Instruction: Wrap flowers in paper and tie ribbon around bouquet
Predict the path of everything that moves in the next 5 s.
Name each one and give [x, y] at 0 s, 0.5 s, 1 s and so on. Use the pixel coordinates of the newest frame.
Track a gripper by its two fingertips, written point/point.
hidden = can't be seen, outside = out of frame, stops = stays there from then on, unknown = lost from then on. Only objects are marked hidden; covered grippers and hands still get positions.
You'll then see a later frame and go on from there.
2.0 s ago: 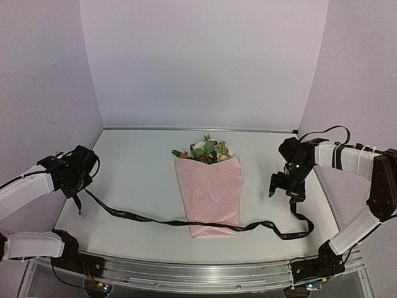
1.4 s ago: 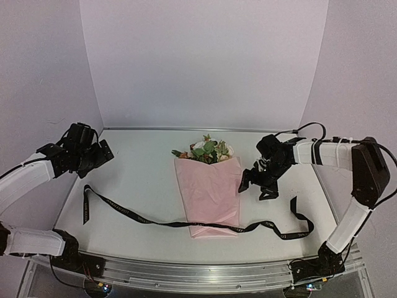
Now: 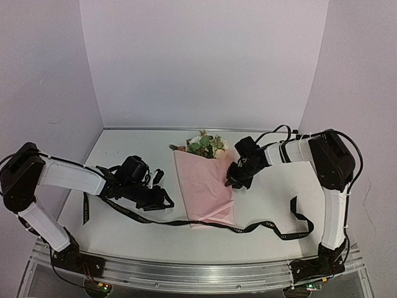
left gripper: [163, 208]/[174, 205] [166, 217]/[175, 215] [167, 219]/[176, 216] [170, 222]/[179, 219] [174, 226]/[183, 223] [178, 225]/[182, 222] [178, 223]/[181, 221] [177, 221]/[182, 219] [173, 209]/[181, 205] [178, 197]/[186, 194] [184, 194]/[188, 192]

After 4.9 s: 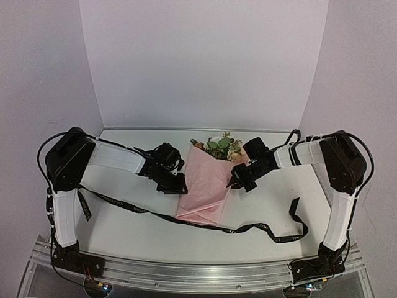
bouquet in pink paper: [210, 178] [211, 178] [210, 183] [210, 191] [210, 198] stops
black printed ribbon: [195, 225] [195, 225] [195, 225] [195, 225] [195, 225] [195, 225] [195, 225] [194, 224] [193, 222] [195, 212] [192, 207]
left gripper: [184, 194]/[188, 192] [184, 194]/[188, 192] [183, 193]/[186, 191] [171, 194]/[178, 191] [155, 195]/[166, 190] [123, 198]/[134, 191] [102, 202]/[114, 193] [104, 203]/[114, 196] [106, 196]/[110, 194] [110, 189]/[114, 187] [114, 185]/[118, 183]
right gripper: [226, 186]/[230, 188] [228, 187]/[232, 188] [228, 191]/[232, 192] [235, 192]/[247, 199] [246, 196]/[265, 208] [270, 216]/[288, 228] [288, 229]/[301, 237] [292, 220]/[296, 222] [291, 199]/[294, 201] [303, 182]/[306, 185] [295, 173]/[299, 176]

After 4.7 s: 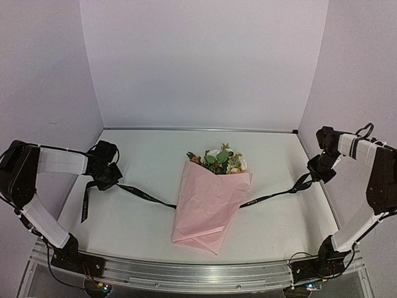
bouquet in pink paper: [210, 198] [208, 196] [205, 195] stops
black printed ribbon: [196, 208] [188, 206] [180, 204] [172, 202] [180, 201] [203, 194] [218, 193] [220, 198] [220, 198] [222, 198] [224, 198]
left gripper: [112, 186]/[116, 183] [116, 185]/[120, 182] [120, 184]/[123, 181] [123, 183]/[127, 180] [129, 163]/[132, 161] [182, 163]/[185, 161] [224, 180]/[227, 177] [238, 198]/[240, 195] [240, 205]/[243, 202] [234, 205]/[239, 201] [211, 186]/[220, 180]
right gripper: [309, 174]/[312, 178] [284, 172]/[287, 175] [258, 170]/[262, 173] [233, 168]/[236, 170] [264, 169]/[268, 171] [281, 173]/[284, 175] [280, 170]/[284, 172] [274, 160]/[278, 161] [272, 155]/[276, 156] [267, 153]/[270, 154] [253, 153]/[257, 155]

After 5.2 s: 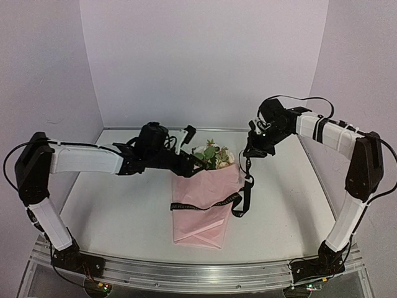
black printed ribbon: [223, 199] [220, 200] [218, 201] [215, 203] [214, 203] [216, 203] [221, 204] [223, 206] [224, 207] [224, 207] [227, 208]
left gripper: [195, 173]/[207, 165] [190, 177]/[201, 170] [184, 181]/[195, 176] [178, 185]/[189, 181] [186, 192]/[196, 188] [194, 197]/[203, 193] [193, 196]/[202, 191] [166, 187]/[174, 181] [147, 184]/[154, 175] [147, 187]/[156, 180] [170, 202]/[183, 195]
right gripper: [245, 155]/[249, 156] [244, 169]/[249, 171] [243, 183]/[249, 185] [242, 198]/[249, 200] [243, 204]/[249, 205] [255, 204]/[259, 204] [282, 205]/[286, 205] [229, 191]/[245, 192] [192, 189]/[214, 190] [196, 197]/[206, 197] [210, 192]/[215, 193]

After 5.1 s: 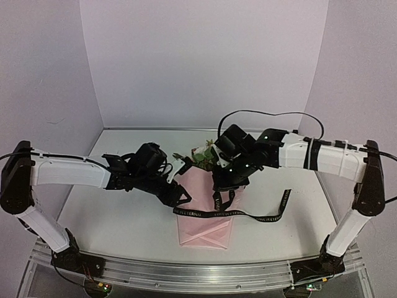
black printed ribbon: [228, 209] [228, 210] [229, 210] [230, 210] [228, 208] [224, 207] [223, 204] stops
left gripper: [177, 206]/[191, 199] [181, 214]/[194, 208] [181, 217]/[192, 215] [185, 213]/[189, 211] [187, 206]/[191, 203] [188, 197]/[192, 195] [190, 192]/[194, 190] [190, 195]/[193, 193] [185, 196]/[191, 191] [187, 181]/[197, 174] [202, 184]/[205, 183]
right gripper: [215, 190]/[218, 191] [217, 195]/[221, 197] [220, 196]/[223, 198] [225, 195]/[228, 197] [221, 199]/[224, 201] [206, 204]/[209, 207] [201, 194]/[206, 201] [200, 196]/[203, 201] [198, 196]/[201, 200] [200, 197]/[205, 204] [236, 184]/[239, 195]

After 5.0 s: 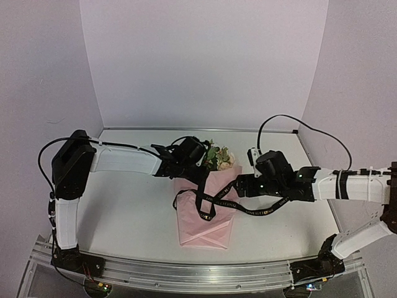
black printed ribbon: [223, 202] [223, 202] [223, 202] [223, 202] [223, 202] [223, 202] [223, 201] [221, 200] [218, 199] [216, 197] [213, 196]
left gripper: [202, 184]/[205, 183] [199, 189]/[205, 188] [196, 193]/[204, 193] [193, 186]/[199, 187] [190, 181]/[194, 181] [186, 189]/[195, 189] [187, 188]/[192, 188] [179, 179]/[183, 179] [166, 172]/[170, 171] [159, 167]/[163, 165] [153, 168]/[157, 166]
right gripper: [236, 184]/[239, 195] [243, 188]/[246, 199] [251, 192]/[254, 202] [245, 196]/[251, 206] [239, 200]/[247, 210] [240, 200]/[248, 210] [239, 202]/[247, 212] [234, 205]/[243, 214] [230, 206]/[238, 213] [239, 204]/[243, 209] [239, 205]/[243, 209]

